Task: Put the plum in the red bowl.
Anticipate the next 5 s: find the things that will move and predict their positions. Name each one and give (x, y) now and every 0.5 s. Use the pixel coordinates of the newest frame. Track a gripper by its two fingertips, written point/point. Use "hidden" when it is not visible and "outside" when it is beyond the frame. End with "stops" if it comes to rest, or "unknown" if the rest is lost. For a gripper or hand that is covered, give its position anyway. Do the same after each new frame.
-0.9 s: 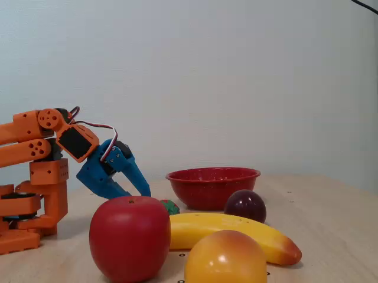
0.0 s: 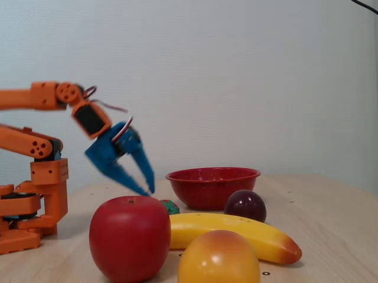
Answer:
dark purple plum: (245, 209) (245, 209) (245, 209) (245, 209) (245, 209) (245, 209) (245, 209) (244, 208) (237, 204) (229, 135) (191, 121)
blue robot gripper: (148, 196)/(153, 192) (182, 176)/(189, 171) (204, 181)/(229, 176) (207, 205)/(265, 193) (214, 216)/(278, 205) (219, 222)/(281, 210) (222, 224)/(278, 214) (223, 223)/(270, 219) (214, 219)/(262, 216) (213, 156)/(256, 139) (181, 139)/(209, 122)

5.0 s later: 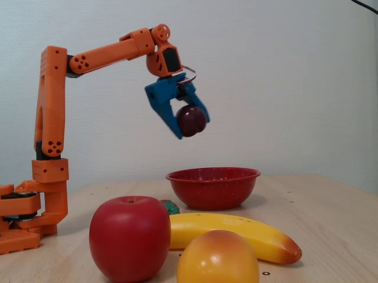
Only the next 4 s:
dark purple plum: (191, 121) (200, 141) (209, 162) (217, 183) (212, 183) (213, 183) stops
blue robot gripper: (181, 139)/(209, 122) (184, 136)/(204, 124) (187, 133)/(199, 126) (190, 131)/(194, 127) (162, 127)/(166, 123) (138, 169)/(141, 164) (138, 204)/(142, 198) (148, 206)/(152, 200) (149, 206)/(153, 200)

